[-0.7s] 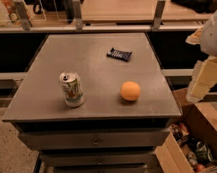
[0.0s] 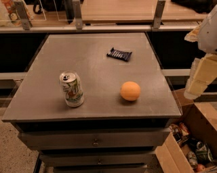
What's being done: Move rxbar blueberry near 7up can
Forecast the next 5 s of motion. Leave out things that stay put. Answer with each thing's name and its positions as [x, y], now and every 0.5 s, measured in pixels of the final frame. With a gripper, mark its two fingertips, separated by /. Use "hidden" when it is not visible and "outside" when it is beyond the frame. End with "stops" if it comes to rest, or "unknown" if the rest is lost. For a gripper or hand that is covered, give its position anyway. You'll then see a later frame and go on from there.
robot gripper: [190, 97]/[186, 39] [176, 88]/[172, 35] [162, 78]/[158, 32] [149, 71]/[146, 30] [140, 68]/[140, 31] [131, 64]/[134, 32] [125, 63]/[130, 33] [121, 64]/[129, 36] [119, 66]/[128, 40] [118, 66]/[126, 44] [119, 63]/[122, 50]

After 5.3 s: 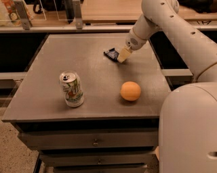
dark blue rxbar blueberry bar: [115, 56] [112, 55] [113, 55] [113, 57] [112, 60] [111, 64] [105, 68] [97, 72] [92, 75] [89, 77] [90, 83]
robot gripper: [119, 61]/[120, 55] [118, 59]/[118, 56] [119, 57]/[119, 55] [120, 57]/[119, 55] [120, 60]/[119, 58] [119, 63]/[118, 61] [114, 66]/[113, 64] [107, 70]/[106, 68] [100, 73]/[99, 71] [96, 75]/[95, 73] [96, 80]/[94, 71]

